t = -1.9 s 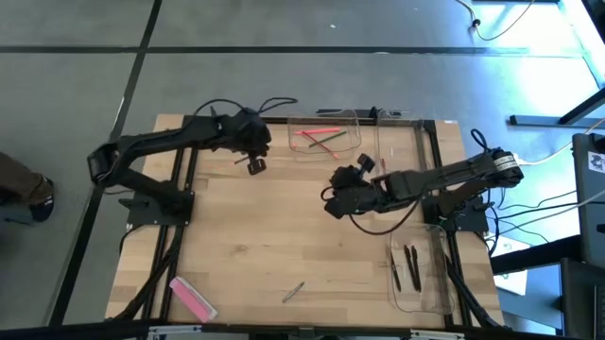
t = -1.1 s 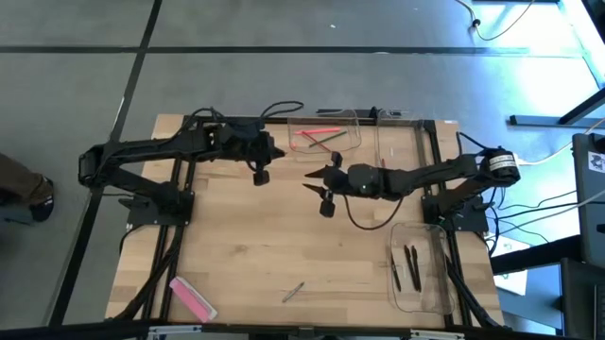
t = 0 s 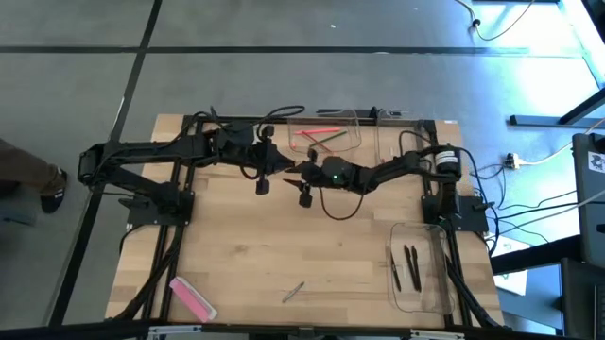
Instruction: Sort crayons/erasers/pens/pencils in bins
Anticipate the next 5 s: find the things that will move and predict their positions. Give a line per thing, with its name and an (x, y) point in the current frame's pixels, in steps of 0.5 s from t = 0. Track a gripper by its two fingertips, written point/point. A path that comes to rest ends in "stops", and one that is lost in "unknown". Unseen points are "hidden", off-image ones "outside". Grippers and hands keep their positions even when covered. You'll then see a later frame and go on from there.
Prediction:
dark red pencil: (284, 170) (284, 171) (284, 171) (283, 171) (283, 171) (283, 171) (283, 163) (292, 146) (306, 121) (315, 110) (317, 117)
robot's left gripper: (294, 165)/(294, 165) (295, 166)/(295, 166) (295, 165)/(295, 166) (295, 166)/(295, 166) (295, 166)/(295, 166) (294, 164)/(294, 168) (289, 150)/(290, 157) (277, 146)/(278, 153) (273, 145)/(274, 151) stops
robot's right gripper: (283, 179)/(285, 171) (272, 176)/(273, 168) (271, 177)/(272, 170) (271, 176)/(271, 172) (271, 174)/(271, 172) (271, 174)/(271, 172) (275, 167)/(276, 164) (283, 156)/(283, 153) (309, 130)/(311, 128) (325, 126)/(327, 124) (335, 135)/(336, 133)

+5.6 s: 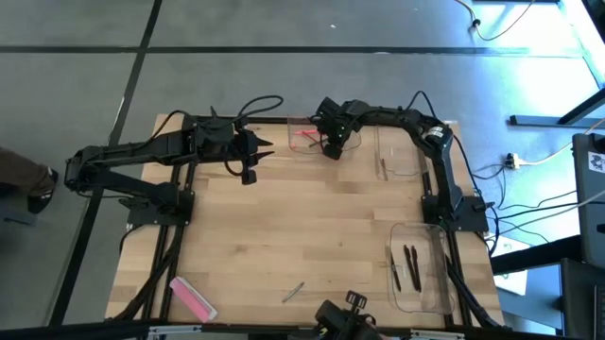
robot's left gripper: (273, 145)/(274, 151) (273, 145)/(274, 151) (272, 142)/(273, 148) (257, 130)/(260, 135) (246, 121)/(249, 124) (241, 129)/(244, 132) (243, 133)/(246, 136) (245, 134)/(248, 137) (243, 133)/(246, 137) (244, 144)/(247, 147) (247, 138)/(251, 140)
robot's right gripper: (335, 144)/(336, 142) (335, 145)/(336, 142) (333, 141)/(336, 136) (326, 128)/(329, 123) (315, 144)/(316, 137) (311, 157)/(311, 150) stops

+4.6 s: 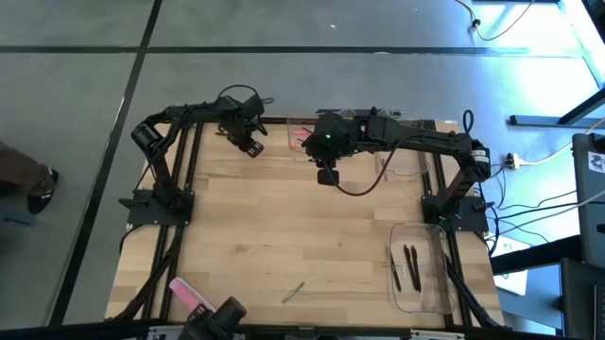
robot's left gripper: (243, 148)/(246, 150) (248, 137)/(252, 140) (250, 134)/(253, 137) (251, 131)/(254, 134) (247, 131)/(250, 134) (233, 130)/(236, 133) (234, 132)/(237, 136) (234, 130)/(237, 133) (235, 132)/(238, 135) (234, 134)/(238, 137) (232, 138)/(235, 141)

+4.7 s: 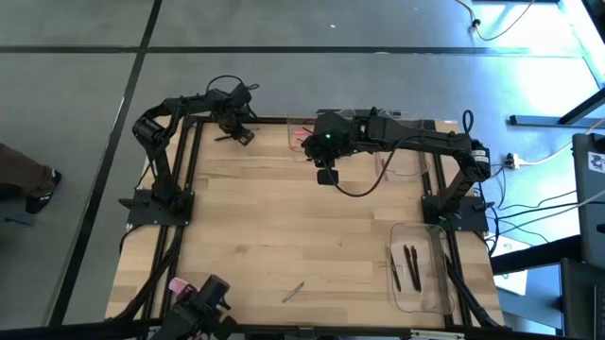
robot's left gripper: (234, 135)/(237, 137) (239, 141)/(241, 144) (243, 136)/(245, 140) (244, 136)/(247, 139) (244, 128)/(247, 132) (232, 137)/(235, 140) (237, 141)/(241, 144) (239, 132)/(243, 135) (242, 122)/(245, 125) (243, 116)/(247, 119) (237, 134)/(240, 137)

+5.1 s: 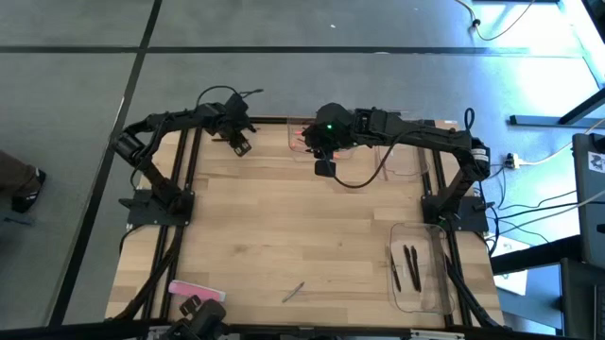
black pen: (230, 140) (230, 140) (229, 143) (228, 144) (228, 145) (228, 153) stops
robot's left gripper: (237, 137)/(240, 141) (243, 139)/(245, 143) (244, 138)/(246, 142) (244, 139)/(245, 142) (246, 141)/(246, 141) (253, 141)/(253, 141) (245, 144)/(245, 144) (242, 151)/(244, 154) stops
robot's right gripper: (307, 151)/(307, 144) (307, 151)/(307, 144) (306, 159)/(306, 152) (306, 159)/(306, 151) (310, 162)/(310, 155) stops

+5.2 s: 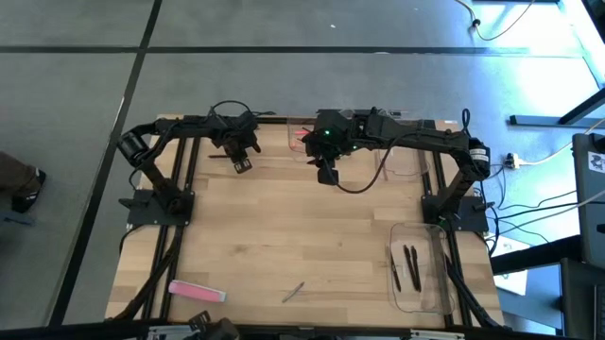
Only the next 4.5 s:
black pen: (226, 157) (228, 156) (227, 157) (226, 156) (226, 156) (228, 156) (234, 158) (243, 158) (252, 156) (252, 151)
robot's left gripper: (240, 155)/(241, 158) (241, 154)/(243, 158) (240, 150)/(242, 153) (240, 150)/(241, 151) (241, 150)/(242, 151) (243, 151)/(243, 151) (246, 153)/(247, 154) (260, 154)/(260, 155) (268, 153)/(268, 154) (269, 143)/(269, 144)

